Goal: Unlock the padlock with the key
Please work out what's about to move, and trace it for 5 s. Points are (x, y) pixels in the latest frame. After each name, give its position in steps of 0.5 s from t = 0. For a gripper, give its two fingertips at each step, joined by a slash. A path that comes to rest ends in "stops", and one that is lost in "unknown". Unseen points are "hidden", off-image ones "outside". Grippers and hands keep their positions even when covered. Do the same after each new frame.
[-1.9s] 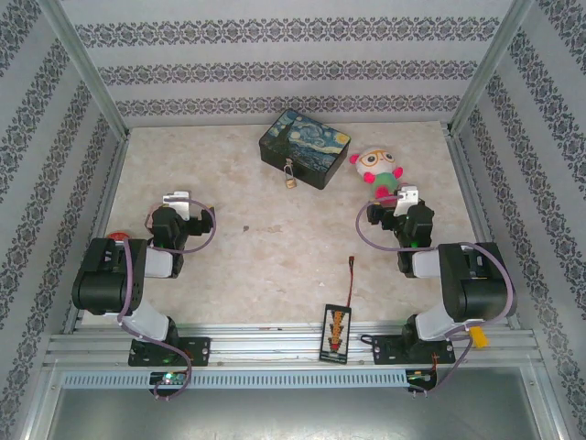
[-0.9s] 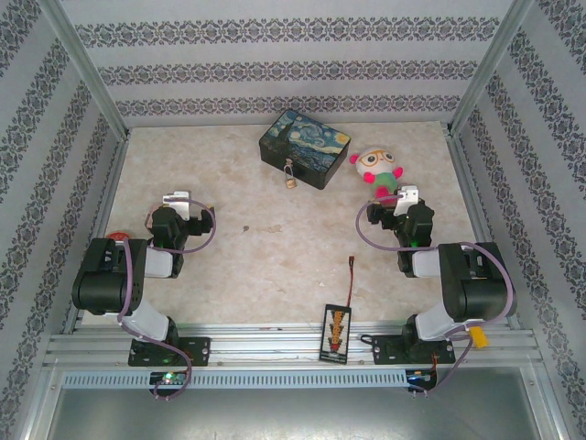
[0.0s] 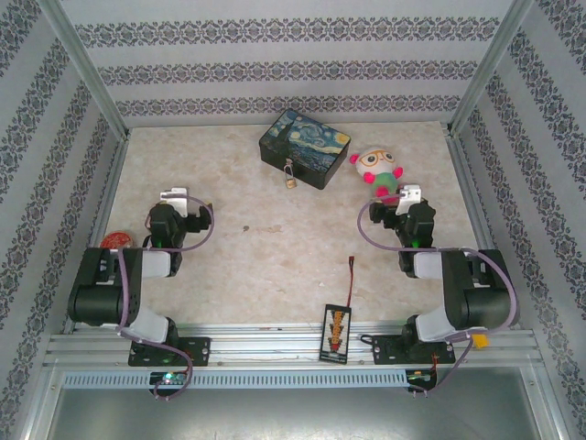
Starry Night tin box: (304, 148) (304, 148) (304, 148) (304, 148) (302, 150) (301, 158) (303, 184) (302, 189) (302, 194) stops
brass padlock: (289, 178) (289, 178) (289, 178) (289, 178) (289, 180) (291, 189) (299, 219) (302, 226) (306, 232) stops
robot's left gripper: (175, 202)/(205, 203) (166, 170)/(196, 165) (219, 136)/(244, 128) (249, 134)/(272, 127) (263, 142)/(281, 139) (260, 153)/(274, 152) (262, 186)/(275, 184) (259, 207)/(276, 203) (251, 197)/(277, 193) (229, 217)/(245, 216) (236, 228)/(247, 227)
robot's right gripper: (378, 198)/(409, 198) (390, 175)/(422, 181) (358, 165)/(386, 175) (330, 157)/(354, 168) (321, 159)/(335, 166) (322, 167)/(333, 172) (328, 193)/(340, 197) (326, 198)/(341, 202) (327, 192)/(354, 195) (344, 181)/(377, 184) (350, 185)/(385, 188)

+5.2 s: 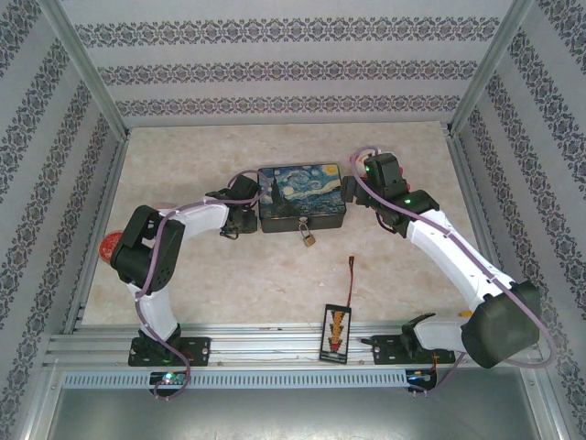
robot's left gripper: (239, 226)/(248, 226) (245, 227)/(245, 227) (257, 250)/(257, 250) (289, 272)/(289, 272) (293, 279)/(303, 282) (248, 256)/(280, 255) (214, 253)/(246, 244) (212, 256)/(243, 246) (215, 255)/(246, 246) (216, 255)/(247, 246) (228, 242)/(259, 241)
robot's right gripper: (350, 185)/(385, 188) (349, 186)/(383, 189) (344, 191)/(378, 193) (346, 209)/(380, 211) (350, 226)/(384, 228) (320, 263)/(345, 259) (295, 279)/(313, 276) (291, 286)/(305, 283) (297, 285)/(303, 284) (303, 282)/(303, 282) (300, 261)/(300, 261)

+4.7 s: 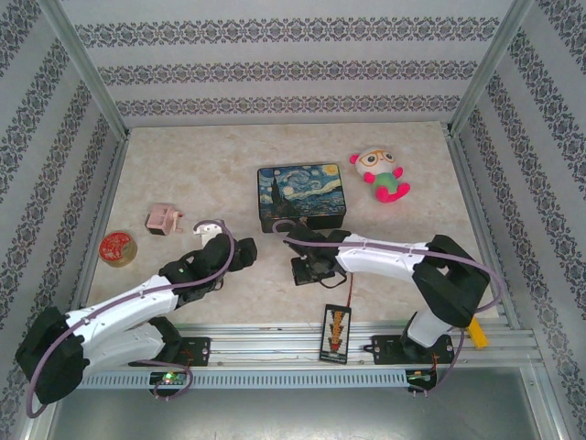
small metal key: hidden hidden (305, 227) (294, 217) (295, 216) (296, 215) hidden hidden hidden hidden hidden
robot's left gripper: (217, 251)/(248, 244) (237, 239)/(267, 242) (257, 228)/(282, 244) (279, 221)/(296, 244) (293, 214)/(302, 226) (298, 212)/(301, 216) (298, 215)/(298, 215) (287, 225)/(287, 225) (279, 245)/(279, 245) stops
robot's right gripper: (303, 276)/(304, 276) (303, 251)/(303, 251) (310, 228)/(310, 228) (300, 217)/(300, 217) (296, 213)/(296, 213) (295, 215)/(296, 215) (297, 215)/(298, 215) (315, 214)/(319, 212) (297, 234)/(300, 227) (285, 250)/(287, 241) (282, 248)/(284, 242)

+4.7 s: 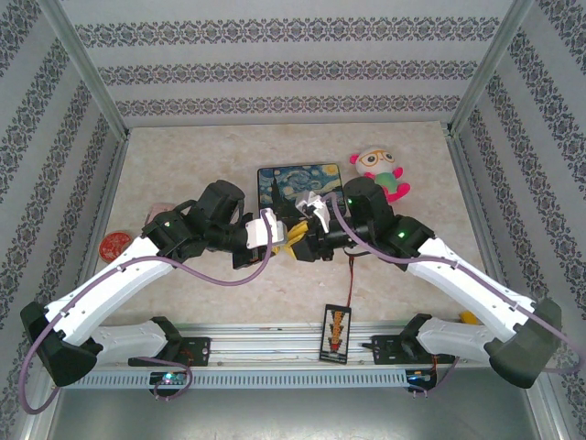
small metal key: hidden hidden hidden (295, 217) (295, 207) (296, 197) (295, 197) (294, 197) (293, 201) (290, 212) (288, 216)
robot's left gripper: (278, 249)/(278, 249) (278, 249)/(278, 249) (268, 235)/(272, 256) (256, 201)/(275, 220) (285, 195)/(295, 201) (292, 190)/(296, 192) (290, 187)/(295, 191) (291, 193)/(293, 195) (293, 194)/(293, 194) (288, 205)/(288, 205) (285, 216)/(285, 216)
robot's right gripper: (284, 248)/(286, 241) (282, 246)/(283, 245) (289, 237)/(289, 237) (302, 208)/(303, 208) (302, 198)/(303, 198) (302, 197)/(302, 197) (300, 199)/(300, 199) (297, 201)/(298, 201) (296, 201)/(297, 200) (296, 213)/(298, 209) (296, 217)/(297, 214)

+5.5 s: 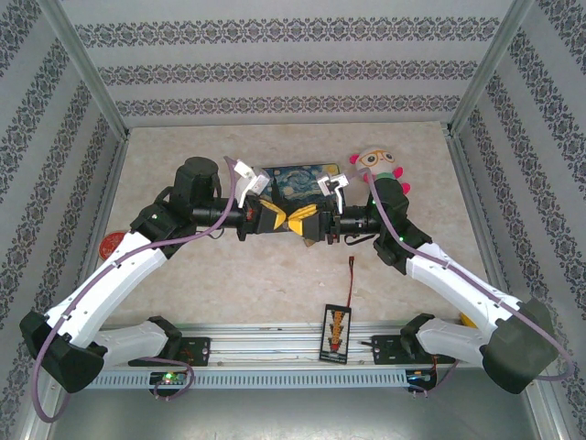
small metal key: (287, 219) (287, 219) hidden hidden hidden (296, 219) (327, 223) (348, 237) (357, 233) stops
robot's left gripper: (285, 217)/(285, 217) (284, 217)/(284, 217) (284, 217)/(284, 217) (284, 216)/(284, 216) (283, 215)/(283, 215) (263, 193)/(282, 211) (265, 211)/(295, 217) (272, 237)/(305, 237) (286, 236)/(317, 234) (286, 235)/(314, 235) (291, 240)/(308, 241)
robot's right gripper: (289, 225)/(289, 221) (289, 222)/(289, 218) (285, 226)/(286, 221) (285, 227)/(285, 223) (285, 225)/(285, 225) (293, 221)/(293, 221) (334, 229)/(334, 229) (355, 241)/(355, 241) (362, 237)/(362, 237) stops

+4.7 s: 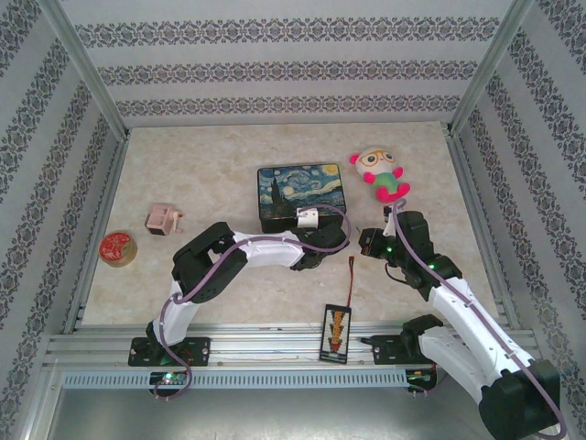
small metal key: (359, 231) (358, 230) (357, 230) (355, 230) (355, 230) (355, 230) (355, 243) (346, 254) (336, 250) (332, 246) (330, 244)
robot's left gripper: (289, 236)/(313, 237) (292, 241)/(308, 242) (294, 236)/(311, 237) (298, 236)/(310, 237) (298, 235)/(311, 236) (299, 235)/(308, 236) (300, 235)/(308, 235) (309, 233)/(317, 232) (318, 230)/(325, 227) stops
robot's right gripper: (361, 235)/(361, 235) (360, 236)/(360, 236) (359, 235)/(360, 235) (358, 235)/(358, 235) (358, 235)/(359, 235) (358, 235)/(358, 235) (357, 243)/(357, 244) (349, 256)/(349, 256) (338, 252)/(338, 252) (333, 247)/(333, 247) (332, 245)/(332, 245)

